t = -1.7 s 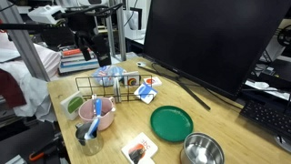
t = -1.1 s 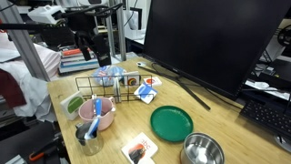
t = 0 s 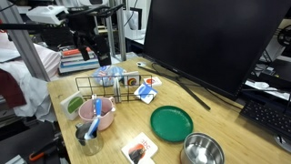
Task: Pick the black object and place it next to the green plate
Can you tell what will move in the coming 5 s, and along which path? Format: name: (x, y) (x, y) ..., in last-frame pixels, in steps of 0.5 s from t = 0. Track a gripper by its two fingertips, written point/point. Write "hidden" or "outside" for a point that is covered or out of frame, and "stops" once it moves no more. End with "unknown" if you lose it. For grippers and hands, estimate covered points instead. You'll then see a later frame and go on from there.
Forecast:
gripper: (104, 64)/(88, 60) (102, 64)/(86, 59) (102, 65)/(85, 60) (102, 65)/(85, 59) (112, 58)/(95, 53) (125, 68)/(111, 62) (125, 69)/(111, 63) (125, 69)/(111, 63) (124, 69)/(110, 63) (126, 63)/(113, 58) (130, 61)/(117, 57)

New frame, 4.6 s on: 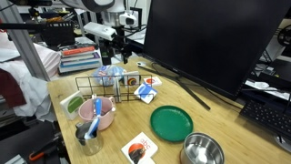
gripper: (126, 63)/(113, 57) (131, 59)/(118, 56) (131, 58)/(119, 56) (131, 58)/(119, 56) (133, 62)/(122, 59) (135, 70)/(126, 66) (137, 74)/(129, 70) (136, 77)/(128, 74) (135, 80)/(127, 77) (135, 80)/(127, 77) (134, 79)/(129, 77)

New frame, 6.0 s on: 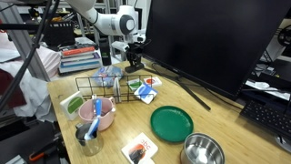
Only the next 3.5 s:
black rectangular object: (135, 68) (141, 67) (147, 67) (154, 67) (163, 73) (172, 81) (173, 84) (174, 87)
gripper: (137, 69)/(133, 67) (145, 62)/(140, 60) (157, 69)/(153, 65) (155, 69)/(152, 65) (164, 77)/(163, 72) (170, 84)/(173, 79) (171, 87)/(175, 82) (171, 90)/(175, 86)

